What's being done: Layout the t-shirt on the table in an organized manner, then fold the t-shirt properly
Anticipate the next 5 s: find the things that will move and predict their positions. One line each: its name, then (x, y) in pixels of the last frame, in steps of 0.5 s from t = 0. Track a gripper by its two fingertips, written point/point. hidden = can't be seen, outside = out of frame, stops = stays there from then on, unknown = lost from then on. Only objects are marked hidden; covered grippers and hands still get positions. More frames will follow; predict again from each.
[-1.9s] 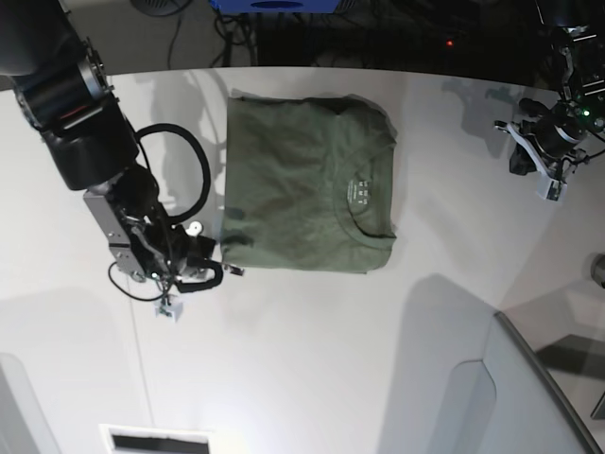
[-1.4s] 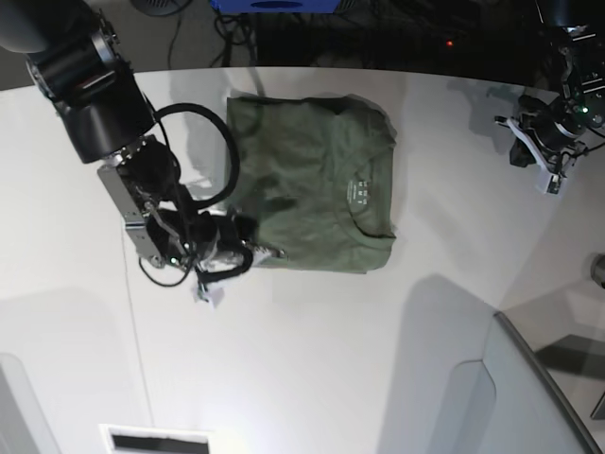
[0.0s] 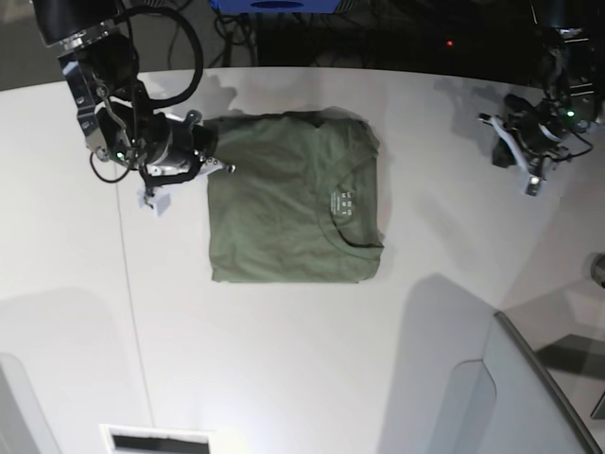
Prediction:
robot's left gripper: (496, 163)/(496, 163) (376, 207)/(376, 206) (338, 157)/(338, 157) (381, 153)/(381, 153) (335, 183)/(335, 183) (356, 147)/(356, 147) (387, 184)/(387, 183) (487, 178)/(487, 178) (474, 186)/(474, 186) (411, 206)/(371, 200) (358, 206)/(321, 202)
robot's right gripper: (216, 156)/(216, 156) (197, 178)/(196, 178) (193, 174)/(193, 174) (194, 171)/(194, 171) (207, 174)/(207, 174) (199, 150)/(199, 150) (205, 180)/(205, 180) (234, 143)/(233, 143) (228, 164)/(227, 164) (222, 149)/(221, 149) (223, 148)/(222, 148)

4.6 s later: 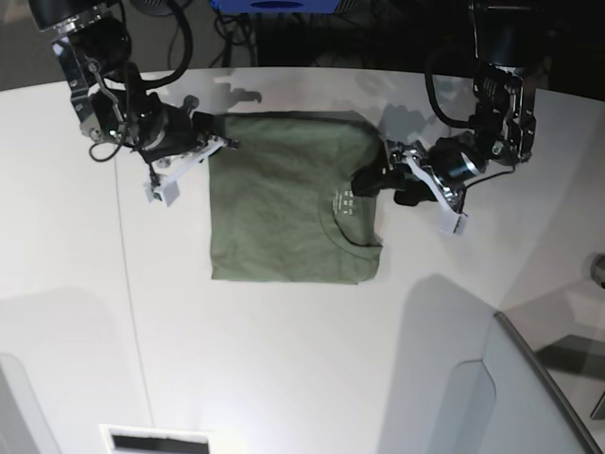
green t-shirt: (295, 197) (291, 200) (290, 201) (300, 198) (310, 204) (321, 211) (304, 204) (280, 194) (275, 188) (283, 188) (291, 189)
robot's left gripper: (399, 199)/(360, 192) (355, 208)/(318, 206) (341, 207)/(333, 207) (348, 215)/(345, 214) (358, 218)/(356, 214) (349, 242)/(348, 238) (307, 240)/(307, 236) (276, 228)/(277, 223) (288, 226)/(289, 221) (321, 232)/(322, 228) (285, 230)/(286, 226)
robot's right gripper: (223, 149)/(222, 148) (222, 148)/(222, 148) (222, 148)/(222, 148) (222, 148)/(222, 148) (210, 160)/(210, 160) (173, 174)/(173, 174) (164, 167)/(164, 166) (144, 169)/(143, 169) (144, 169)/(143, 169) (144, 169)/(143, 169) (145, 163)/(145, 163)

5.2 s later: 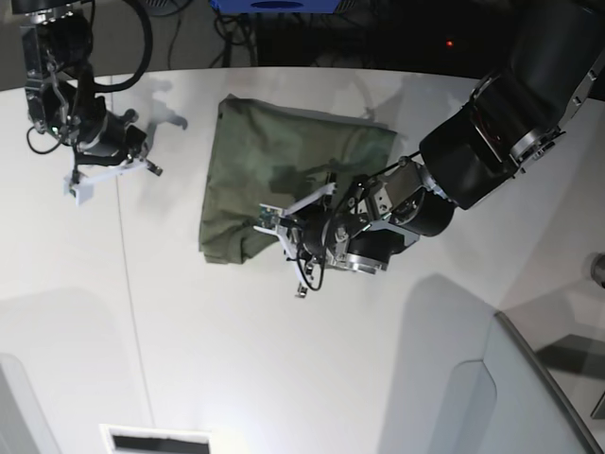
green t-shirt: (294, 189) (302, 189) (301, 195) (303, 195) (305, 195) (307, 195) (307, 195) (299, 197) (286, 196) stops
robot's left gripper: (287, 230)/(289, 226) (299, 229)/(300, 224) (297, 238)/(298, 233) (293, 280)/(305, 236) (310, 323)/(306, 287) (386, 207)/(386, 207) (341, 161)/(341, 161) (344, 176)/(344, 175) (331, 153)/(331, 153) (331, 153)/(331, 153) (378, 229)/(378, 228)
robot's right gripper: (145, 164)/(144, 164) (145, 164)/(145, 164) (146, 164)/(145, 164) (146, 164)/(146, 164) (179, 166)/(179, 166) (272, 162)/(272, 162) (262, 150)/(262, 150) (255, 145)/(255, 145) (250, 146)/(249, 146) stops

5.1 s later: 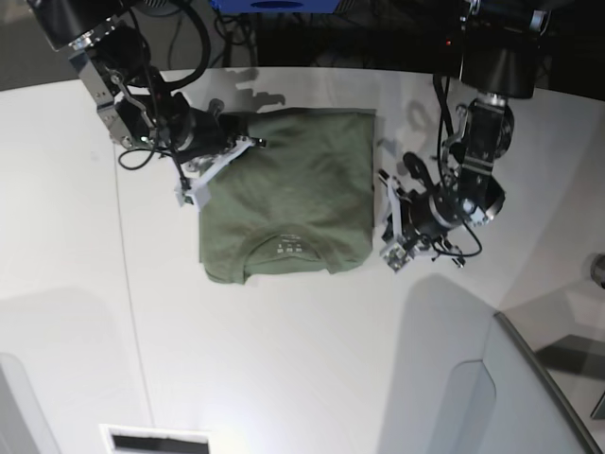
robot's left gripper: (387, 240)/(386, 240) (360, 274)/(360, 274) (383, 263)/(382, 262) (373, 261)/(373, 261) (349, 280)/(349, 280) (354, 329)/(354, 329) (323, 290)/(323, 289) (365, 276)/(365, 275) (361, 314)/(360, 314) (370, 256)/(369, 256) (330, 257)/(329, 257)

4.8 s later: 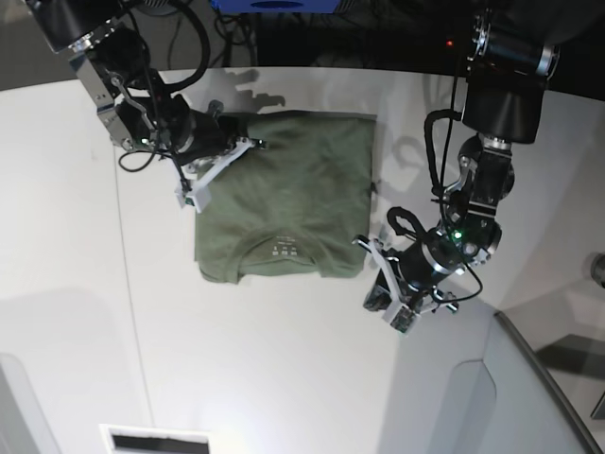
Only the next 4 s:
robot's left gripper: (367, 303)/(367, 303) (338, 211)/(338, 211) (339, 247)/(339, 247) (328, 165)/(327, 165) (341, 168)/(341, 168) (374, 161)/(374, 160) (380, 21)/(380, 20) outside (373, 18)/(373, 18)
robot's right gripper: (241, 148)/(241, 148) (241, 148)/(241, 148) (235, 149)/(235, 149) (226, 147)/(225, 147) (230, 151)/(230, 151) (148, 167)/(148, 167) (111, 31)/(111, 31) outside outside

